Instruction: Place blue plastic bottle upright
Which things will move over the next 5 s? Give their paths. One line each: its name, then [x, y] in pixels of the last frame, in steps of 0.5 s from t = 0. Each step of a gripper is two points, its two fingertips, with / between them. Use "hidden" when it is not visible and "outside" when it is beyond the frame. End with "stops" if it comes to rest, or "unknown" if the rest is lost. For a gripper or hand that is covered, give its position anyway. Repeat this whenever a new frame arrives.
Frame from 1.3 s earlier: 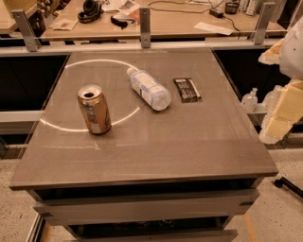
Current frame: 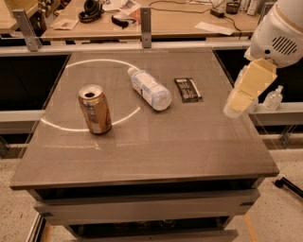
robot gripper: [229, 114]/[238, 78] [207, 103]/[230, 70] [185, 91]/[221, 61] [165, 85]/[210, 57] [147, 90]/[195, 64] [130, 96]/[180, 71] [121, 98]/[170, 75] [119, 99]/[167, 76] [123, 101]/[160, 82] [131, 102]/[155, 83] [135, 103]/[155, 84]

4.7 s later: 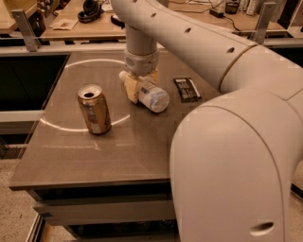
clear plastic bottle with blue label: [145, 92] [146, 88] [150, 73] [153, 61] [155, 56] [158, 54] [164, 60] [169, 68] [172, 75] [176, 82] [181, 88]
robot gripper: [134, 102]/[154, 84] [136, 98]/[155, 80] [139, 83]/[155, 65] [142, 71]/[154, 53] [144, 67]/[155, 49] [147, 66]/[157, 48] [152, 71]/[161, 53] [158, 79]/[165, 62] [160, 86]/[168, 69] [164, 94]/[172, 76] [169, 100]/[177, 82]

